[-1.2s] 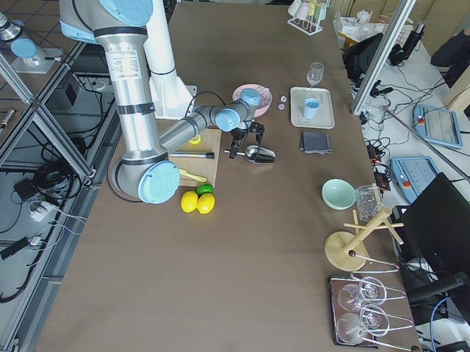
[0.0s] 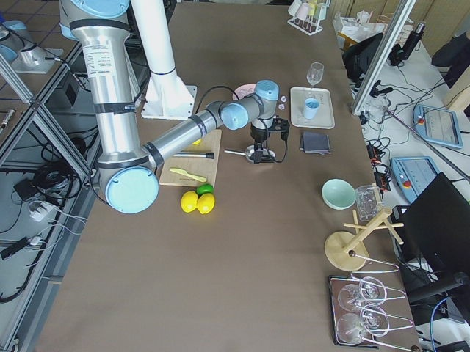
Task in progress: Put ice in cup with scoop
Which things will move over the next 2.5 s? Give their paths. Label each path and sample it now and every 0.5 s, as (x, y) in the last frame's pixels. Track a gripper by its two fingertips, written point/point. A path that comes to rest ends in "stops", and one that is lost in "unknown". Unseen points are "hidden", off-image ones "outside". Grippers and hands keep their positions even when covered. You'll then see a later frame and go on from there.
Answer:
robot's right gripper: (256, 146)/(256, 162) (256, 175)/(257, 193) (248, 207)/(247, 230) (241, 224)/(239, 249) stops

